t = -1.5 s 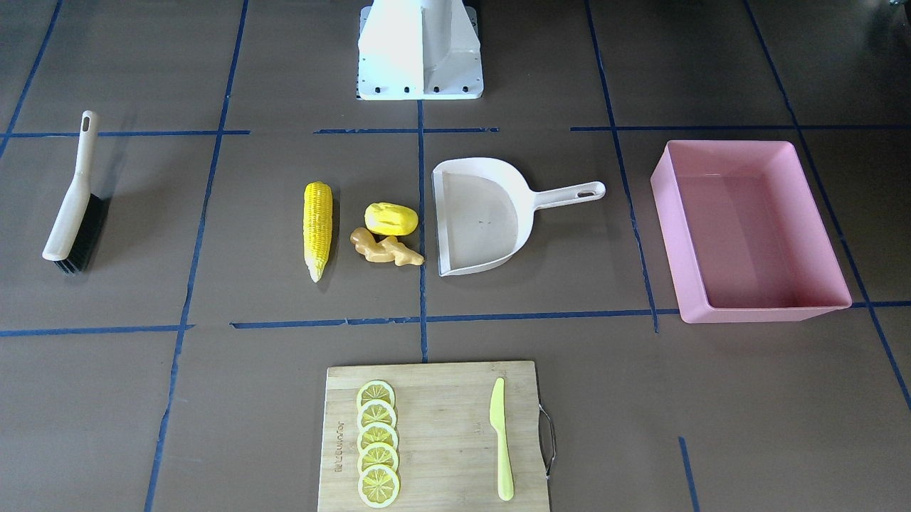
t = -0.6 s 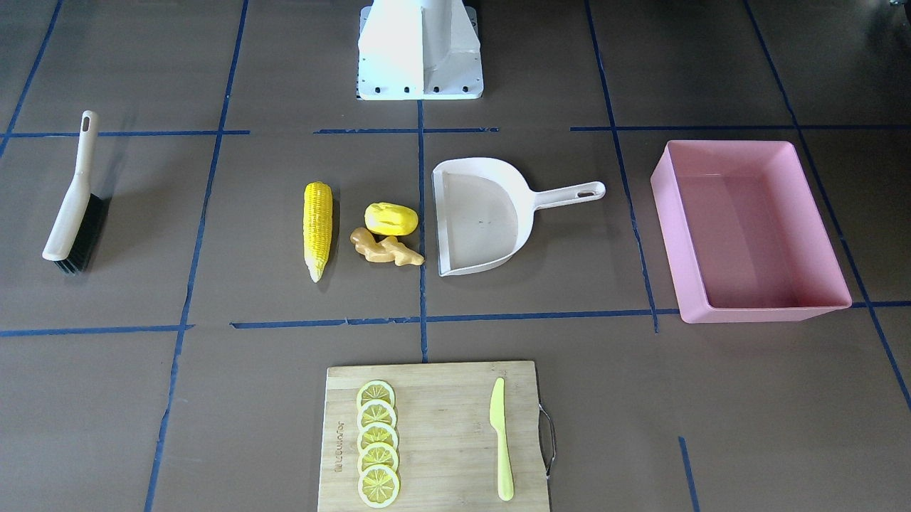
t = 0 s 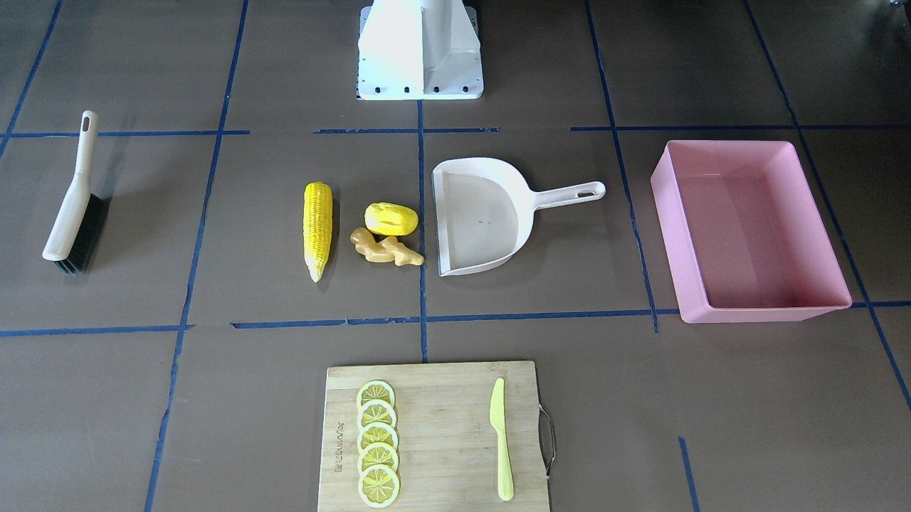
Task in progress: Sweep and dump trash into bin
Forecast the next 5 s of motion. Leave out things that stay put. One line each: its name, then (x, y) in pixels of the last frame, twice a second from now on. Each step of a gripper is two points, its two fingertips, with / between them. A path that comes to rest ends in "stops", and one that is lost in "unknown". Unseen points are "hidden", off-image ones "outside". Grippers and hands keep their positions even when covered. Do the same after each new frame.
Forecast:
robot's left gripper: outside outside outside/(894, 225) (896, 252)/(834, 224) (858, 252)/(799, 220) (830, 250)/(775, 217) stops
robot's right gripper: outside outside outside outside outside (63, 167)/(13, 166) (106, 167)/(58, 165) (113, 168)/(67, 165) (110, 169)/(73, 167) (104, 168)/(91, 167) (110, 157)/(97, 157)

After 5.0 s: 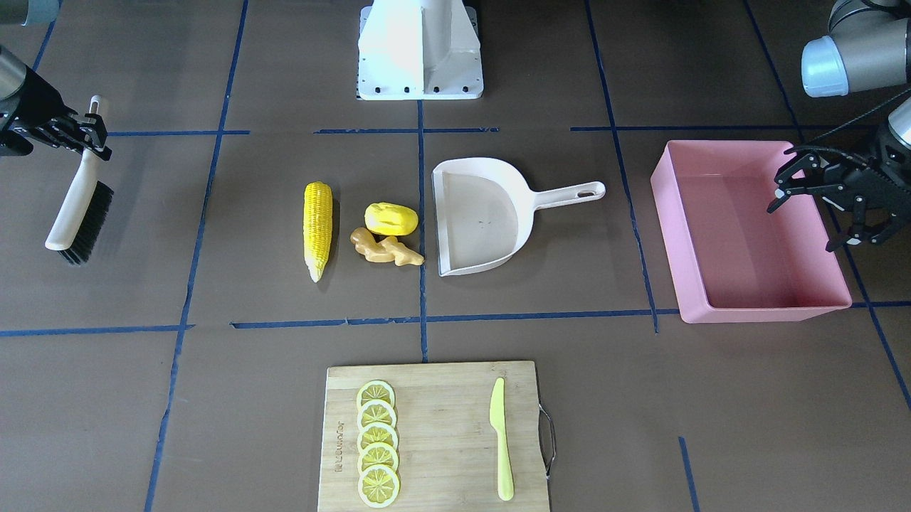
white hand brush with black bristles: (81, 193) (92, 194) (104, 194) (115, 194) (126, 192) (138, 190) (152, 187) (168, 184) (184, 181) (204, 175) (231, 179)
robot's left gripper: (826, 252)/(771, 217) (760, 240)/(714, 197) (646, 214)/(619, 167) (572, 214)/(559, 166) (567, 226)/(559, 180) (560, 228)/(554, 184) (555, 225)/(550, 190) (558, 228)/(555, 213) (556, 224)/(553, 210) (564, 233)/(560, 219) (555, 231)/(551, 217)
robot's right gripper: (110, 157)/(97, 157) (109, 155)/(97, 155) (126, 159)/(113, 159) (146, 154)/(133, 153) (164, 149)/(150, 148) (167, 147)/(153, 146) (171, 146)/(157, 145) (182, 144)/(168, 144) (208, 141)/(193, 140) (233, 133)/(218, 133) (250, 136)/(236, 136)

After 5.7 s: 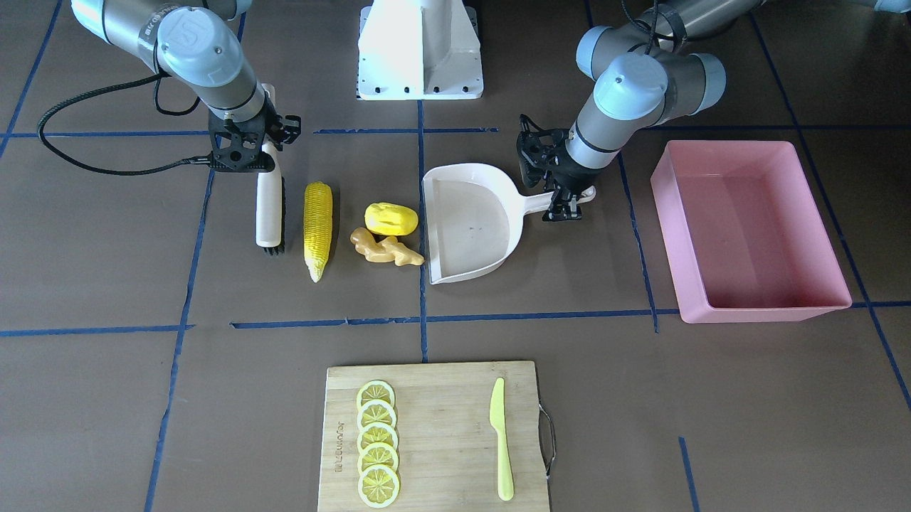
white hand brush with black bristles: (269, 185) (291, 188) (319, 191) (359, 191) (399, 191) (434, 191) (454, 191) (452, 193) (443, 195) (422, 197) (393, 199)
corn cob: (317, 229) (328, 228) (347, 226) (383, 223) (418, 220) (449, 217) (465, 216) (464, 215) (461, 211) (457, 203) (452, 198)
yellow toy potato: (391, 219) (391, 219) (401, 216) (428, 205) (456, 194) (479, 187) (487, 191) (486, 192) (484, 188) (482, 182) (481, 177)
ginger root: (386, 249) (386, 249) (396, 247) (426, 241) (456, 235) (483, 231) (499, 232) (498, 235) (495, 233) (492, 226) (491, 223)
robot's right gripper: (281, 146)/(267, 146) (297, 146)/(284, 146) (323, 157)/(309, 157) (359, 157)/(345, 157) (405, 149)/(392, 150) (439, 154)/(425, 155) (461, 150)/(447, 151) (462, 152)/(448, 153) (457, 155)/(442, 155) (432, 154)/(417, 154) (411, 157)/(395, 157)

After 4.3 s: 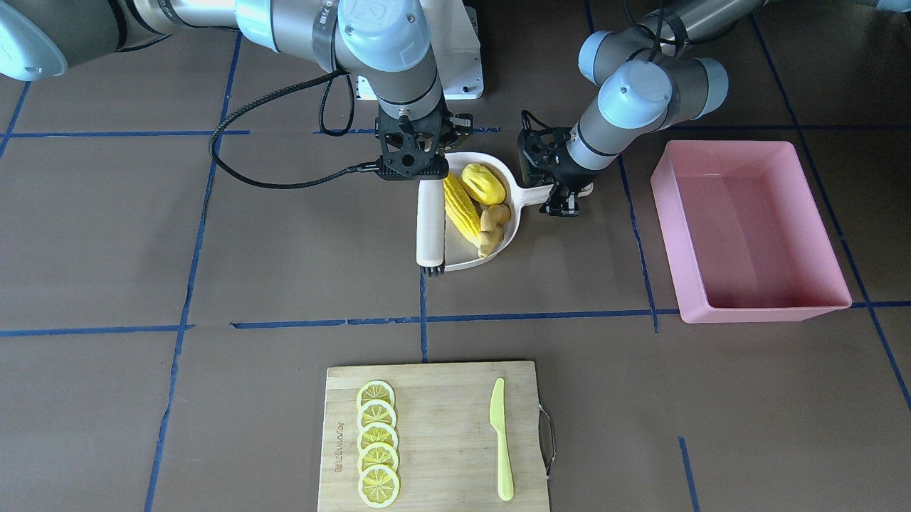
white hand brush with black bristles: (431, 196) (403, 198) (365, 199) (306, 199) (292, 200) (262, 201) (214, 202) (201, 203) (173, 203) (139, 201) (112, 194)
white dustpan: (480, 209) (479, 204) (483, 201) (496, 203) (531, 173) (578, 147) (633, 128) (688, 116) (763, 130) (840, 151) (846, 160)
corn cob: (458, 205) (453, 200) (455, 197) (471, 200) (509, 170) (552, 147) (600, 132) (655, 120) (732, 133) (812, 154) (814, 165)
yellow toy potato: (483, 183) (482, 178) (485, 175) (499, 174) (532, 139) (577, 112) (632, 92) (686, 80) (761, 95) (837, 117) (843, 126)
ginger root: (492, 228) (492, 224) (497, 223) (517, 227) (559, 192) (606, 165) (656, 146) (709, 141) (785, 157) (863, 178) (870, 184)
robot's left gripper: (544, 216)/(541, 201) (544, 213)/(542, 198) (542, 207)/(539, 191) (562, 208)/(558, 192) (604, 177)/(596, 160) (655, 129)/(645, 113) (719, 113)/(709, 97) (759, 102)/(749, 84) (835, 125)/(825, 107) outside/(903, 131) outside
robot's right gripper: (442, 153)/(427, 153) (418, 157)/(402, 157) (389, 156)/(373, 156) (328, 155)/(312, 153) (313, 158)/(297, 157) (300, 162)/(284, 160) (238, 157)/(221, 156) (223, 159)/(206, 158) (212, 161)/(195, 160) (156, 159)/(138, 158) (91, 149)/(73, 149)

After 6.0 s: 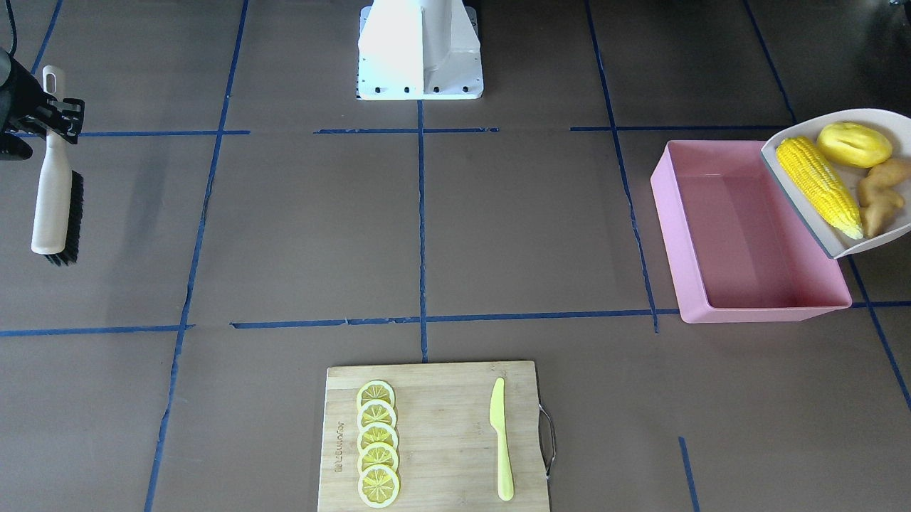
white hand brush with black bristles: (57, 179) (64, 179) (70, 178) (73, 182) (63, 202) (72, 206) (84, 206) stops
white dustpan: (858, 176) (862, 173) (865, 169) (865, 166) (847, 163) (816, 156) (786, 150) (779, 152) (753, 165) (696, 169) (622, 168)
corn cob: (820, 185) (779, 213) (737, 241) (705, 263) stops
yellow toy potato: (854, 144) (795, 156) (736, 169) (689, 179) (689, 179) (689, 179) (689, 179) (689, 179) hidden hidden hidden
ginger root: (884, 195) (829, 214) (775, 233) (732, 247) stops
robot's left gripper: outside outside outside outside outside (907, 137)/(895, 120) (883, 135)/(872, 119) (875, 138)/(863, 121) (869, 148)/(856, 131) (774, 155)/(764, 137) (689, 158)/(682, 141)
robot's right gripper: (75, 138)/(57, 138) (75, 134)/(57, 134) (85, 132)/(69, 132) (96, 140)/(80, 140) (89, 165)/(74, 165) (100, 171)/(86, 171) (106, 171)/(92, 171) (110, 171)/(92, 170) (122, 170)/(76, 168) (112, 171)/(60, 169) (89, 179)/(36, 175)

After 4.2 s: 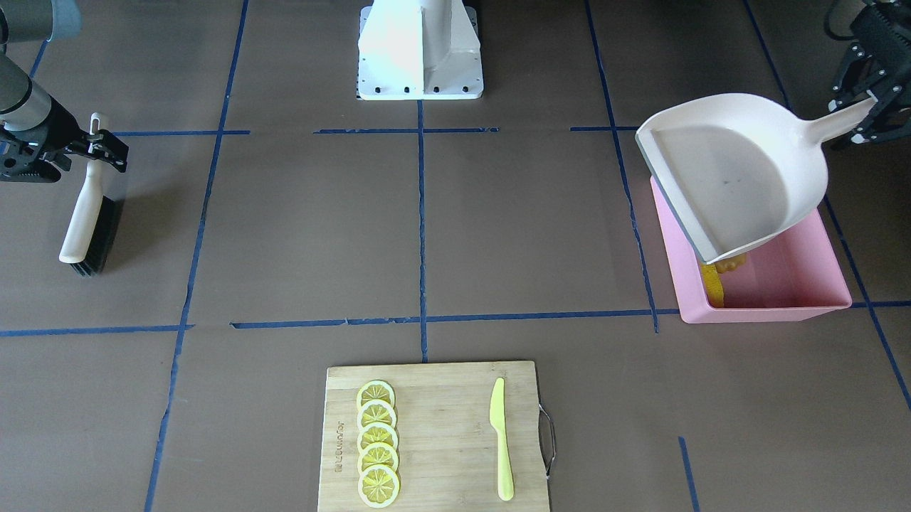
white dustpan: (743, 169) (669, 169) (595, 168) (548, 176) (532, 192) (515, 208) (505, 218) stops
robot's left gripper: (846, 152)/(833, 134) (738, 156)/(729, 139) (661, 164)/(656, 147) (615, 188)/(612, 173) (585, 217)/(583, 201) (572, 227)/(570, 212) (568, 229)/(566, 206) (570, 231)/(565, 187) (603, 209)/(588, 162) (727, 221)/(678, 184) (886, 226)/(822, 211)
robot's right gripper: (124, 168)/(73, 166) (100, 175)/(47, 171) (88, 181)/(34, 177) (88, 184)/(34, 180) (90, 187)/(37, 182) (90, 187)/(37, 183) (91, 187)/(38, 182) (91, 187)/(38, 182) (89, 187)/(36, 182) (82, 198)/(29, 193) (85, 215)/(29, 214)

